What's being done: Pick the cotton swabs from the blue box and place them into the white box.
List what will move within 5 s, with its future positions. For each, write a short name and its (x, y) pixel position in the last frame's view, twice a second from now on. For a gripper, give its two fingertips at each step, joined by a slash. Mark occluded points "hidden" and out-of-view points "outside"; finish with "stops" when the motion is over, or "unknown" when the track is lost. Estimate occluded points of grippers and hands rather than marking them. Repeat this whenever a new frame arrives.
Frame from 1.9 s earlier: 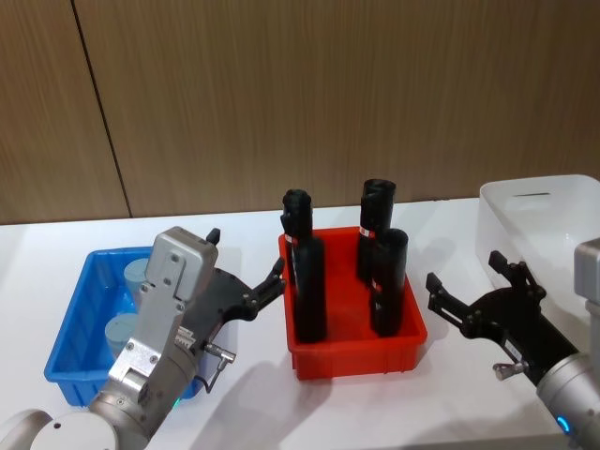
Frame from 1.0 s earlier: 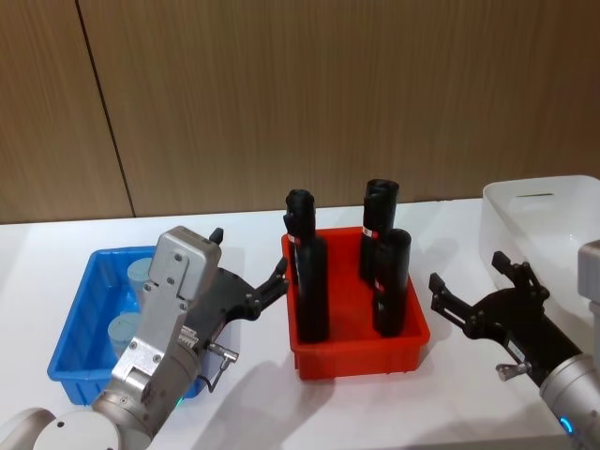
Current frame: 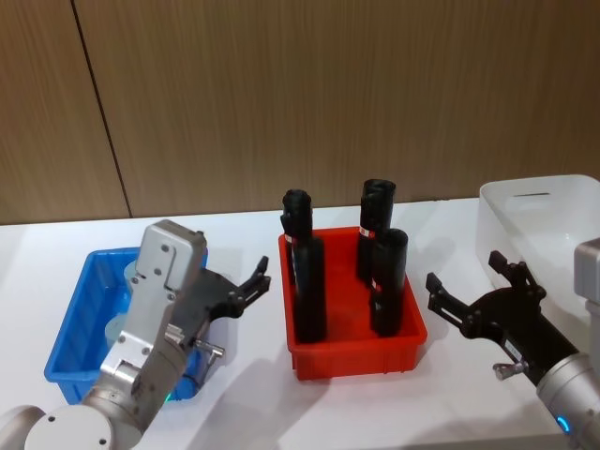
cotton swab jar with light blue lid: (128, 345) hidden (128, 345) (128, 345) (128, 345) (132, 343) (136, 328) (152, 284) (194, 243) (253, 224) (305, 215)
robot's left gripper: (199, 242)/(260, 266) (155, 256)/(216, 272) (112, 283)/(172, 290) (98, 304)/(156, 308) (100, 320)/(156, 324) (105, 328)/(154, 331) (113, 318)/(150, 321) (129, 261)/(167, 269) (174, 213)/(211, 226) (243, 194)/(277, 210) (298, 181)/(330, 199)

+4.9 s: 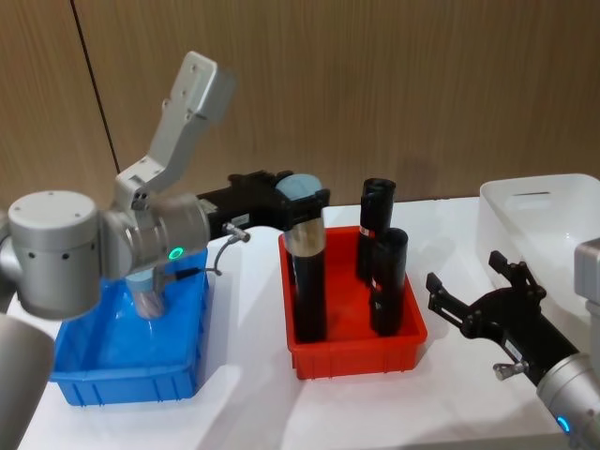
cotton swab jar with light blue lid: (302, 216) (317, 212) (332, 209) (337, 207) (336, 207) (336, 207) (337, 206) (339, 206) (338, 205) (337, 202) (337, 199)
robot's left gripper: (289, 184)/(322, 201) (316, 177)/(347, 195) (323, 175)/(354, 193) (325, 175)/(356, 192) (326, 174)/(357, 192) (326, 174)/(357, 192) (326, 174)/(357, 192) (326, 174)/(357, 192) (326, 174)/(357, 192) (326, 174)/(357, 192) (318, 170)/(364, 197)
robot's right gripper: (431, 277)/(491, 255) (431, 277)/(491, 255) (415, 273)/(473, 246) (386, 264)/(438, 235) (359, 251)/(408, 224) (338, 247)/(387, 220) (326, 240)/(374, 214) (323, 232)/(371, 206) (316, 229)/(355, 207) (314, 224)/(346, 207) (313, 220)/(344, 202)

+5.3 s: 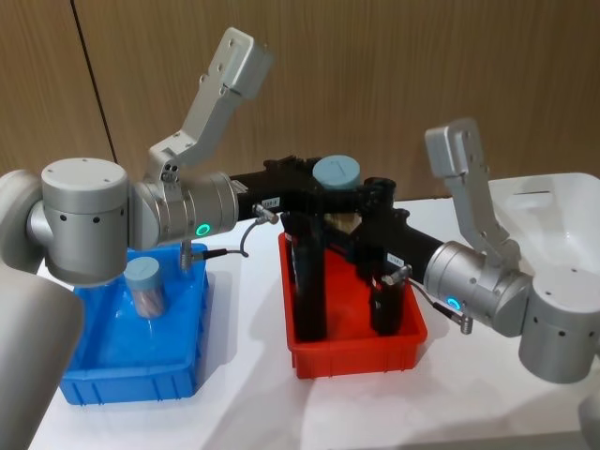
cotton swab jar with light blue lid: (338, 197) (399, 191) (459, 186) (523, 184) (559, 253) (567, 296) (565, 296) (567, 297) (568, 297) (566, 297) hidden
robot's left gripper: (318, 170)/(364, 197) (318, 170)/(364, 197) (318, 170)/(364, 197) (318, 170)/(364, 197) (318, 170)/(364, 197) (318, 170)/(364, 197) (318, 170)/(364, 197) (318, 170)/(364, 197) (299, 183)/(347, 212) (268, 203)/(320, 234) (240, 223)/(296, 253)
robot's right gripper: (316, 218)/(347, 201) (354, 214)/(387, 200) (424, 202)/(458, 192) (498, 196)/(535, 190) (537, 206)/(580, 201) (543, 211)/(598, 205) (544, 211)/outside (544, 210)/outside (528, 219)/(585, 211) (495, 236)/(553, 223) (460, 257)/(518, 240)

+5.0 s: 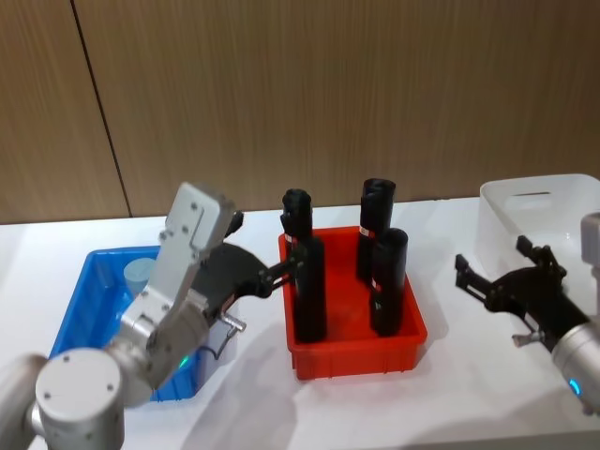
robot's left gripper: (240, 223)/(296, 253) (217, 238)/(278, 266) stops
robot's right gripper: (460, 257)/(518, 240) (432, 276)/(492, 254) (431, 277)/(491, 255) (430, 271)/(489, 250) (426, 258)/(479, 239) (412, 248)/(459, 231) (392, 245)/(435, 226) (380, 244)/(419, 222) (370, 247)/(406, 223) (365, 246)/(400, 221) (367, 239)/(403, 215)

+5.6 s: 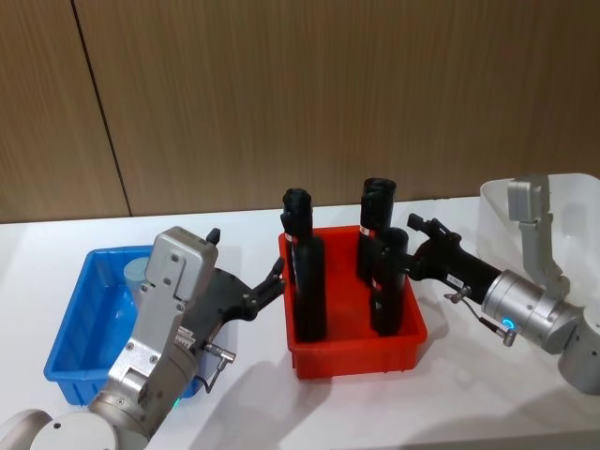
black roll of garbage bags: (388, 282) (389, 281) (391, 281) (391, 281) (389, 279) (390, 264) (427, 225) (464, 185) (505, 224) (546, 264) (579, 296)
robot's right gripper: (374, 240)/(410, 217) (380, 241)/(417, 219) (378, 245)/(414, 223) (371, 251)/(406, 227) (372, 245)/(393, 231) (375, 226)/(393, 215) (399, 178)/(417, 167) (454, 142)/(476, 132) (529, 130)/(555, 123) outside outside

